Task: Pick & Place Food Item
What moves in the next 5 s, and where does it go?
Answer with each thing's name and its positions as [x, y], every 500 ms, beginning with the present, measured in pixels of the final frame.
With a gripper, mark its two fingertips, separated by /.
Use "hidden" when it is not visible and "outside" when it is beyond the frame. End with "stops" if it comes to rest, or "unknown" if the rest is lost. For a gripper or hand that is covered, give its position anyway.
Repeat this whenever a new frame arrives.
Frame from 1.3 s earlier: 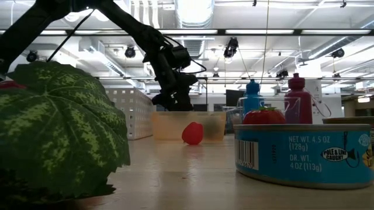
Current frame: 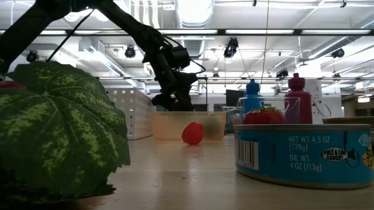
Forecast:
robot's left gripper: [179, 116]/[189, 111] [179, 116]/[189, 111] [179, 117]/[189, 112] [176, 118]/[191, 111] [176, 89]/[188, 82] [164, 55]/[175, 47] [147, 42]/[156, 32] [131, 53]/[137, 43] [133, 46]/[138, 34] [138, 37]/[143, 20] [140, 21]/outside

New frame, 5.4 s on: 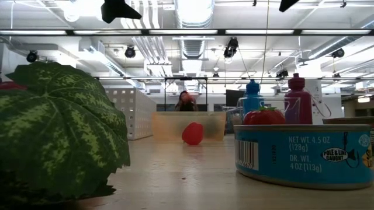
robot's right gripper: [281, 13]/[281, 13] [289, 40]/[289, 40] [297, 39]/[297, 39] [289, 44]/[293, 45] [290, 57]/[299, 58] [291, 73]/[299, 72] [293, 74]/[299, 74] [293, 75]/[298, 75] [292, 78]/[296, 78] stops

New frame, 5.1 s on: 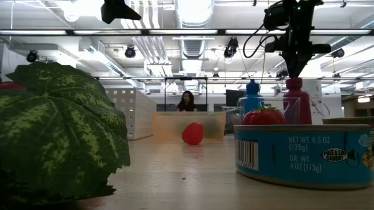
magenta water bottle: [297, 106] [293, 96] [289, 84] [284, 74] [277, 65] [273, 66] [271, 73] [272, 83] [271, 92] [272, 98] [271, 98]
robot's right gripper: [291, 78]/[294, 78] [289, 70]/[292, 70] [289, 55]/[292, 56] [285, 43]/[288, 43] [282, 34]/[284, 35] [275, 30]/[277, 32] [273, 42]/[275, 43] [274, 53]/[277, 54] [271, 63]/[274, 64] [273, 68]/[275, 68] [272, 68]/[275, 68]

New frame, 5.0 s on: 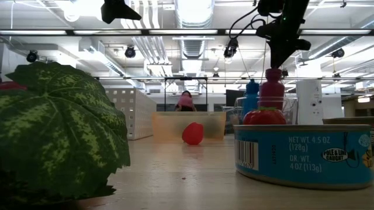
magenta water bottle: [271, 98] [271, 98] [272, 103] [271, 104] [269, 106] stops
robot's left gripper: [141, 19]/outside [141, 19]/outside [141, 19]/outside [141, 19]/outside [140, 20]/outside [140, 20]/outside [138, 23]/[140, 0] [149, 2]/outside outside [130, 18]/outside [101, 19]/outside
robot's right gripper: [272, 68]/[275, 68] [272, 68]/[274, 68] [275, 73]/[277, 73] [273, 72]/[277, 73] [271, 71]/[276, 72] [263, 54]/[268, 56] [263, 34]/[265, 36] [259, 9]/[259, 11] outside stops

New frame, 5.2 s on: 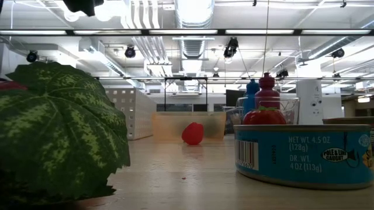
robot's left gripper: [92, 17]/outside outside outside outside outside outside outside outside outside outside outside

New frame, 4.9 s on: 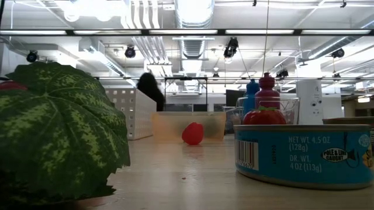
yellow water bottle: hidden hidden [66, 72] [106, 71] [145, 69] [158, 72] [153, 79] [148, 85] [138, 87] [134, 88] [134, 88]
robot's left gripper: outside outside [51, 16]/[52, 13] [112, 15]/[112, 11] [138, 18]/[138, 15] [137, 16]/[137, 12] [135, 29]/[135, 25] [136, 30]/[137, 22] [136, 32]/[138, 18] [123, 14]/outside [91, 16]/outside

